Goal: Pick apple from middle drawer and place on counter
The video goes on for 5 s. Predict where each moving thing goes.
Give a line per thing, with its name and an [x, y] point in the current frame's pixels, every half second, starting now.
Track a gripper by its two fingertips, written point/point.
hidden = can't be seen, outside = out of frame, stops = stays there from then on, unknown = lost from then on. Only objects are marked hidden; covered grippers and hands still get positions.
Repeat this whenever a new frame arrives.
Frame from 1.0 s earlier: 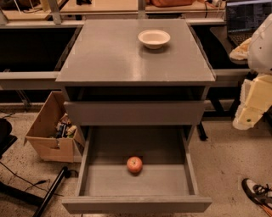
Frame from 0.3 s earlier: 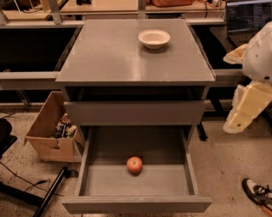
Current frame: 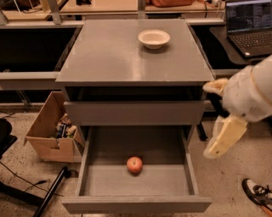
robot gripper: [204, 88]/[206, 155] [164, 114]/[164, 172] [151, 113]/[145, 164] [147, 112]/[137, 159] [145, 118]/[136, 164] [142, 129]/[137, 172] [142, 136]/[141, 175] [138, 140]/[139, 179] [129, 150]/[131, 180] [128, 154]/[129, 174] [128, 156]/[128, 172]

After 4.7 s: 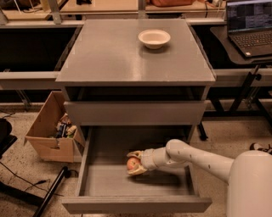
red apple: [134, 164] [134, 164] [133, 163] [136, 158] [141, 135] [143, 103] [140, 72] [137, 53] [137, 58] [137, 62] [137, 62]
robot gripper: [128, 155]/[128, 172] [128, 156]/[128, 172] [126, 155]/[127, 172] [127, 149]/[130, 167] [131, 125]/[133, 145] [134, 92]/[133, 112] [132, 59]/[129, 78] [131, 38]/[125, 56] [132, 44]/[125, 60] [133, 48]/[125, 63] [133, 48]/[126, 63]

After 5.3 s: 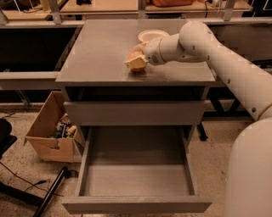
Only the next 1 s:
robot gripper: [133, 48]/[126, 63] [136, 45]/[126, 68] [139, 35]/[124, 70]

